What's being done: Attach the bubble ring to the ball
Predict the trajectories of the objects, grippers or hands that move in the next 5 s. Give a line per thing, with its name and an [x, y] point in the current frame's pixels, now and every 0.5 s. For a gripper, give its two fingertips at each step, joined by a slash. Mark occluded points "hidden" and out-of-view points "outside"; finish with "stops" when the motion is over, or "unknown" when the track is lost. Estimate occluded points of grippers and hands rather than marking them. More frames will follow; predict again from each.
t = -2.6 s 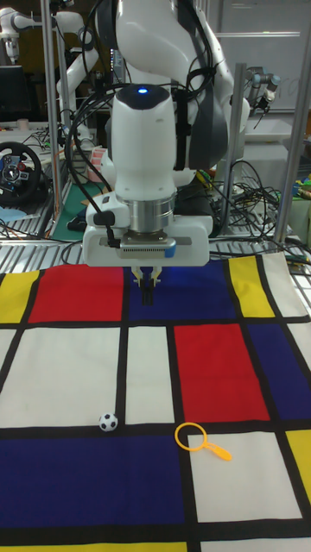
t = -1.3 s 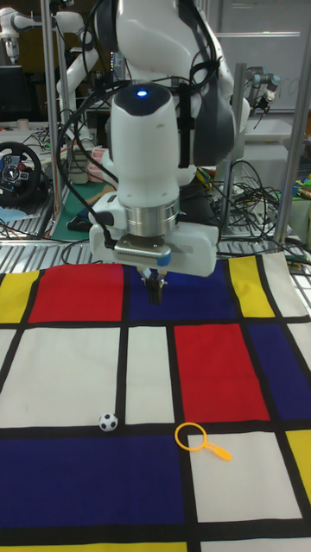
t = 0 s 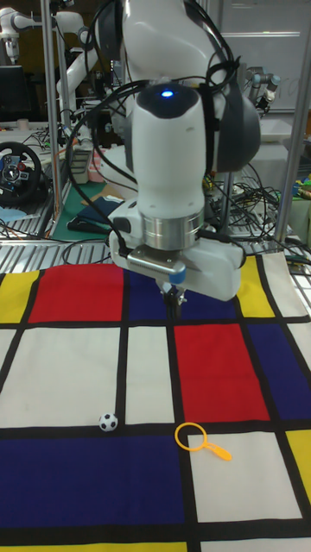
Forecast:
robot gripper: [172, 316]/[176, 318] [173, 317]/[177, 319] [176, 318]/[179, 320] [179, 319]/[182, 321] [183, 321]/[186, 323] [188, 324]/[191, 327] [200, 335]/[203, 338] [208, 348]/[210, 351] [213, 359]/[215, 362] [214, 363]/[216, 366] [217, 370]/[219, 373]

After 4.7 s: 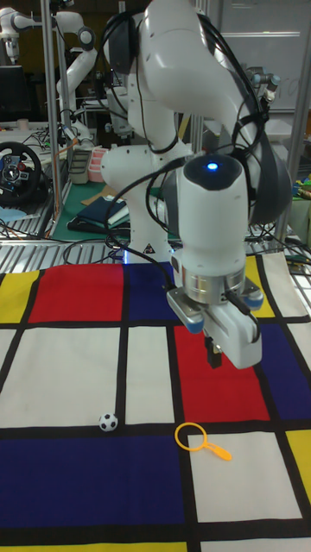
robot gripper: [214, 364]/[216, 367] [220, 376]/[222, 379] [224, 384]/[226, 388] [226, 388]/[227, 392] [228, 393]/[229, 396] [228, 399]/[230, 402] [228, 408]/[229, 411] [227, 419]/[228, 423] [226, 427]/[227, 431] [226, 431]/[226, 434] [225, 435]/[226, 438]

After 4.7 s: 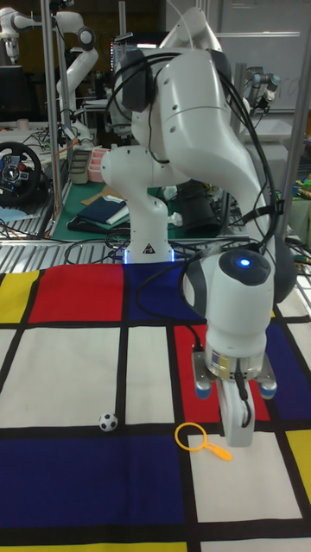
robot gripper: [225, 432]/[226, 436] [225, 437]/[225, 440] [224, 441]/[224, 444] [223, 443]/[223, 447] [222, 445]/[223, 449] [222, 447]/[222, 450] [222, 448]/[222, 451] [222, 448]/[222, 451] [222, 448]/[222, 451] [222, 448]/[222, 451] [221, 445]/[222, 454]

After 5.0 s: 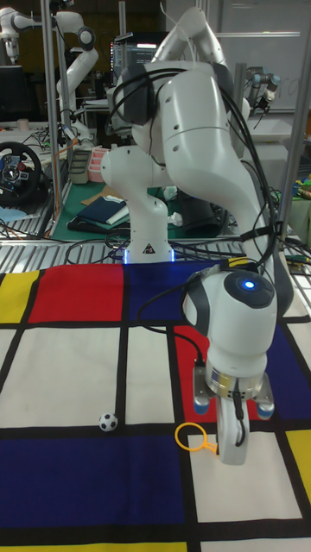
robot gripper: [221, 445]/[222, 454] [221, 439]/[222, 462] [220, 430]/[223, 471] [220, 433]/[222, 474] [219, 436]/[222, 475] [219, 438]/[221, 473] [219, 441]/[221, 471] [220, 443]/[221, 469] [220, 446]/[221, 467] [220, 448]/[221, 465] [220, 451]/[221, 463]

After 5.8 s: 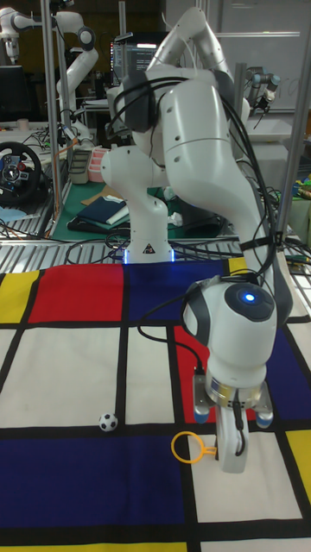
orange bubble ring wand: [201, 449] [200, 439] [200, 430] [196, 424] [193, 418] [181, 414] [166, 411] [154, 408] [149, 408] [146, 408] [145, 408]
robot gripper: [220, 455]/[221, 460] [220, 445]/[221, 450] [220, 435]/[221, 441] [216, 429]/[218, 434] [213, 422]/[214, 427] [200, 417]/[202, 422] [184, 412]/[186, 417] [172, 408]/[174, 413] [167, 407]/[169, 412] [164, 407]/[166, 412] [163, 407]/[165, 412]

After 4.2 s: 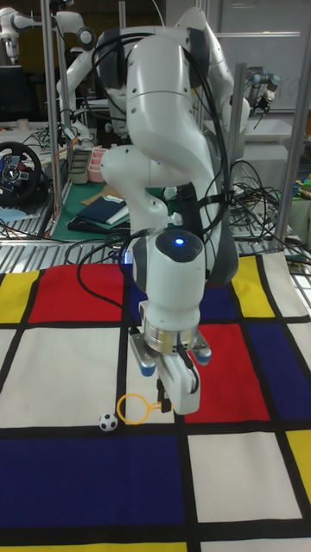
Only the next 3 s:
orange bubble ring wand: [147, 408] [146, 408] [144, 408] [143, 407] [137, 407] [130, 407] [124, 407]
robot gripper: [165, 407]/[167, 412] [163, 407]/[165, 412] [162, 407]/[164, 412] [161, 407]/[163, 412] [154, 406]/[156, 411] [147, 406]/[149, 411] [141, 405]/[143, 410]

